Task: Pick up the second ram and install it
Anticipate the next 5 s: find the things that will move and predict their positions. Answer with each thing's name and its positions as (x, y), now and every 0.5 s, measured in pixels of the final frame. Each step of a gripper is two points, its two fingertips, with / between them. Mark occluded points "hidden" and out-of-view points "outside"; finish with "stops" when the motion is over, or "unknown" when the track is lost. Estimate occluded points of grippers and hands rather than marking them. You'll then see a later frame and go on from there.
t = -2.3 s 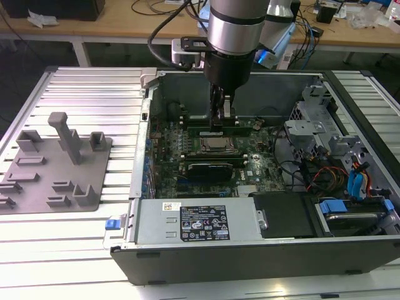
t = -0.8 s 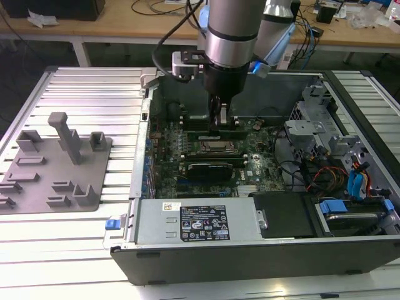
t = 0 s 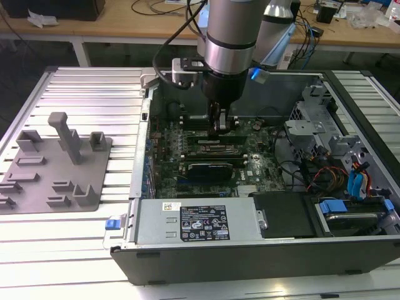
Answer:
green RAM stick: (217, 141) (217, 142) (216, 146) (216, 149) (216, 151) stops
gripper: (210, 145)/(210, 145) (210, 148)/(210, 148) (209, 152)/(209, 152) (209, 154)/(209, 154) (209, 156)/(209, 156) stops

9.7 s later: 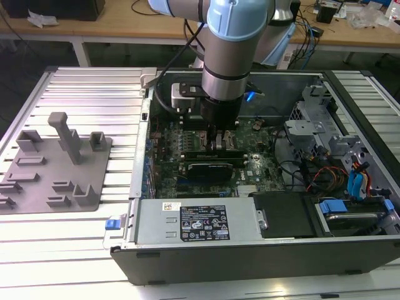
gripper: (208, 161)/(208, 161) (208, 160)/(208, 162) (208, 158)/(209, 161) (210, 154)/(210, 157) (216, 154)/(216, 157) (217, 155)/(217, 155) (216, 155)/(216, 155) (216, 155)/(216, 155) (217, 155)/(217, 155) (222, 155)/(222, 155) (228, 155)/(228, 155)

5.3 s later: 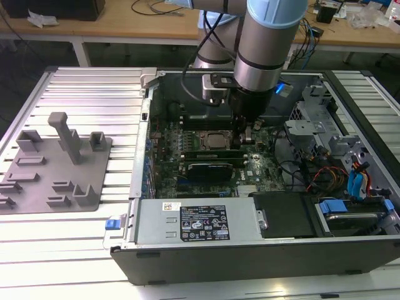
gripper: (231, 155)/(231, 155) (239, 155)/(239, 155) (239, 156)/(239, 156) (238, 157)/(238, 157) (238, 158)/(238, 158) (238, 159)/(238, 159) (239, 155)/(239, 155) (239, 154)/(239, 154) (238, 154)/(238, 154) (233, 154)/(233, 154) (227, 154)/(227, 154)

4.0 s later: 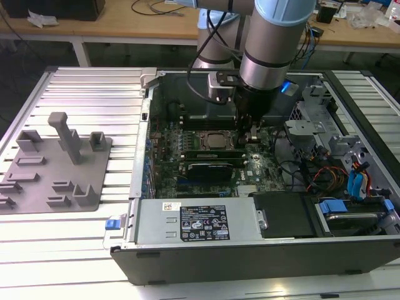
gripper: (238, 154)/(238, 154) (233, 154)/(233, 154) (227, 154)/(227, 154) (221, 154)/(221, 154) (215, 154)/(215, 154) (208, 155)/(208, 155) (205, 155)/(205, 155) (203, 156)/(203, 156) stops

